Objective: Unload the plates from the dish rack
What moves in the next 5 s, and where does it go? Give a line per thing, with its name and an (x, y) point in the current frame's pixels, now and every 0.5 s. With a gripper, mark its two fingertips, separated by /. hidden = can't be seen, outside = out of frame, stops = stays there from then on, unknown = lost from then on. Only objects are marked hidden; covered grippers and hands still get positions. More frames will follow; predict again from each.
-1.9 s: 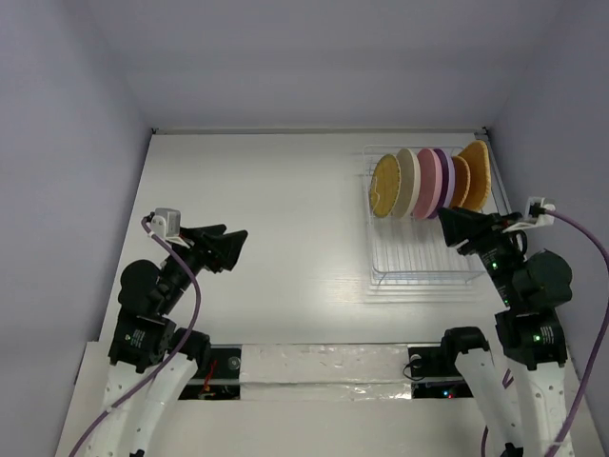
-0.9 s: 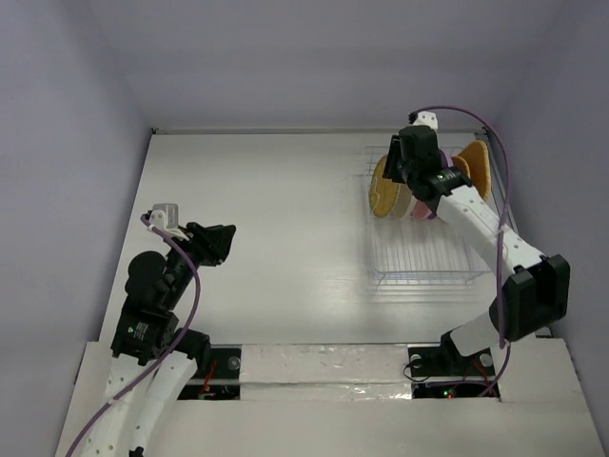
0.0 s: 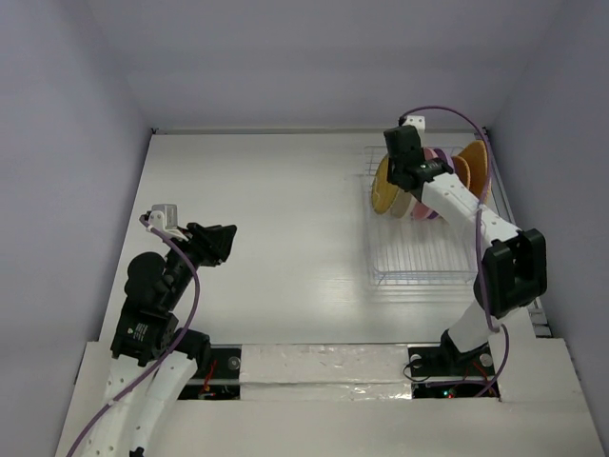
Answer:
round yellow bamboo plate: (385, 183) (380, 159) (248, 189) (222, 208) (226, 213) stops
cream plate: (405, 184) (405, 184) (405, 184) (405, 184) (405, 184) (405, 184) (405, 184) (405, 184) (378, 169) (334, 158) (298, 204)
right gripper: (389, 179)/(395, 181) (393, 165)/(398, 167) (268, 180)/(272, 182) (240, 203)/(243, 206) (241, 201)/(257, 206) (302, 185)/(311, 193) (396, 188)/(419, 190) (396, 189)/(406, 191) (383, 183)/(389, 185) (356, 180)/(361, 182) (318, 210)/(321, 212)

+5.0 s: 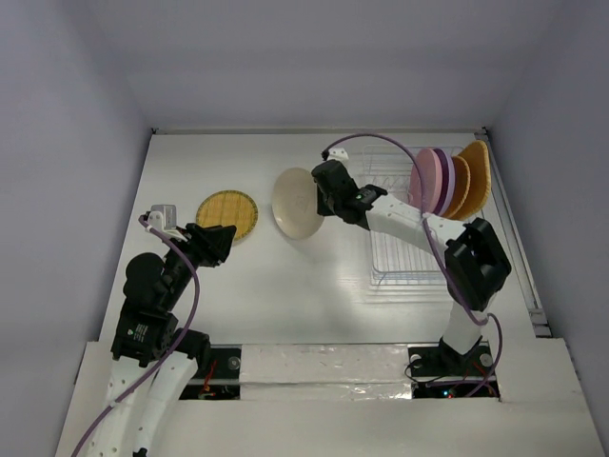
pink plate: (426, 184) (426, 184) (426, 184) (426, 184) (426, 184) (426, 184) (426, 183) (429, 172) (391, 221) (386, 229) (390, 227)
right gripper: (318, 209)/(322, 211) (315, 216)/(319, 218) (326, 221)/(332, 224) (385, 191)/(400, 196) (410, 189)/(429, 192) (418, 185)/(430, 187) (416, 178)/(422, 180) (413, 169)/(419, 171) (384, 171)/(394, 175) (368, 196)/(387, 200) (378, 208)/(392, 216)

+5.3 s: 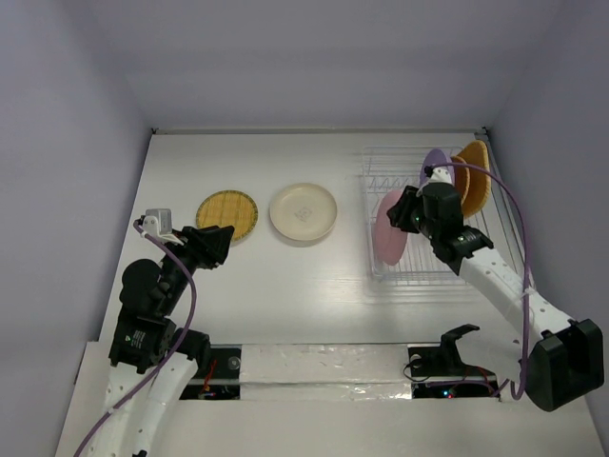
pink plate: (392, 227) (400, 214) (352, 191) (317, 191) (307, 212) stops
purple plate: (438, 184) (440, 184) (440, 184) (440, 184) (440, 184) (440, 184) (440, 184) (439, 184) (441, 178) (433, 163) (385, 148)
right gripper: (388, 213)/(396, 225) (390, 199)/(395, 202) (339, 178)/(344, 182) (299, 184)/(304, 188) (283, 216)/(293, 214) (312, 220)/(333, 208) (395, 197)/(414, 200) (428, 189)/(442, 192) (433, 183)/(439, 185) (431, 176)/(436, 179) (419, 172)/(422, 176)

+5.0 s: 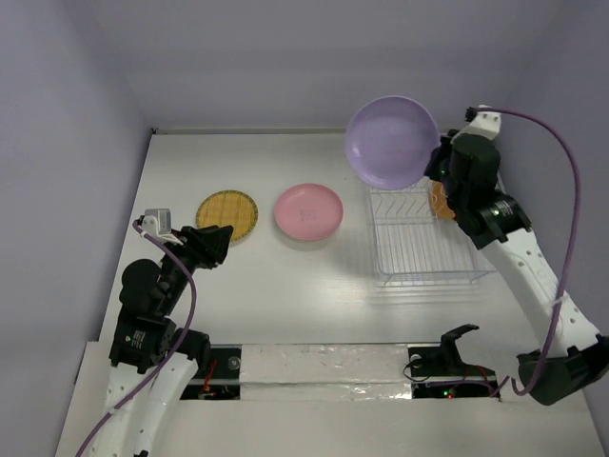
purple plate: (393, 143) (312, 195) (309, 206) stops
round orange woven plate: (453, 187) (453, 187) (453, 187) (453, 187) (453, 187) (453, 187) (452, 187) hidden hidden (365, 162) (250, 188)
right gripper: (426, 170)/(430, 174) (346, 195)/(349, 199) (346, 198)/(353, 201) (385, 194)/(400, 199) (439, 193)/(457, 201) (448, 196)/(461, 201) (449, 195)/(455, 197) (442, 191)/(449, 194) (436, 184)/(441, 187) (374, 180)/(378, 182) (269, 192)/(273, 195)

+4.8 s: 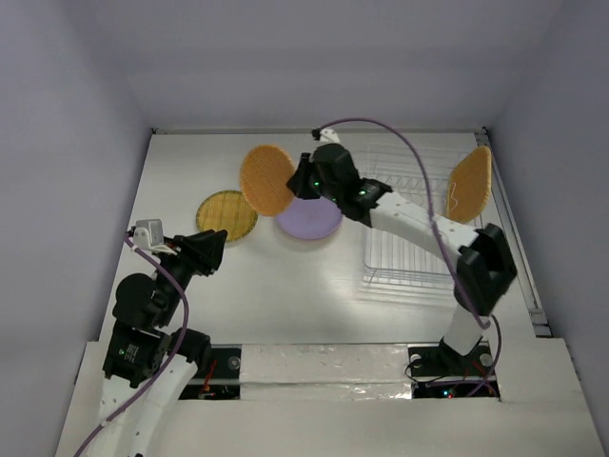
round orange woven plate: (267, 181) (225, 200) (226, 206) (228, 212) stops
square orange woven plate: (469, 187) (469, 187) (469, 187) (469, 187) (469, 187) (469, 187) (469, 186) (467, 179) (443, 166) (352, 146) (243, 187)
right gripper: (287, 185)/(291, 188) (242, 203)/(246, 207) (242, 209)/(255, 214) (243, 216)/(265, 222) (407, 191)/(415, 198) (460, 191)/(474, 200) (468, 187)/(479, 193) (465, 181)/(471, 184) (441, 163)/(446, 166) (365, 147)/(370, 151) (258, 184)/(262, 188)

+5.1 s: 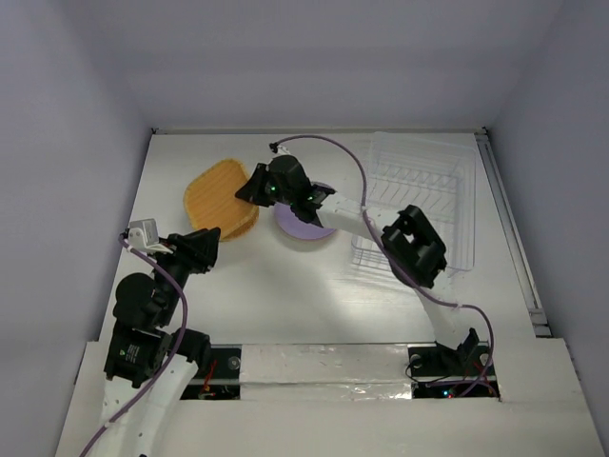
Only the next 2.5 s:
square orange woven plate: (220, 198) (220, 203) (222, 207) stops
left gripper: (207, 229)/(220, 228) (207, 228)/(221, 228) (207, 228)/(221, 228) (206, 228)/(222, 227) (201, 228)/(226, 227) (189, 223)/(219, 220)
right gripper: (235, 194)/(239, 198) (233, 199)/(237, 203) (237, 199)/(250, 206) (247, 199)/(267, 209) (283, 206)/(292, 219) (420, 200)/(436, 202)

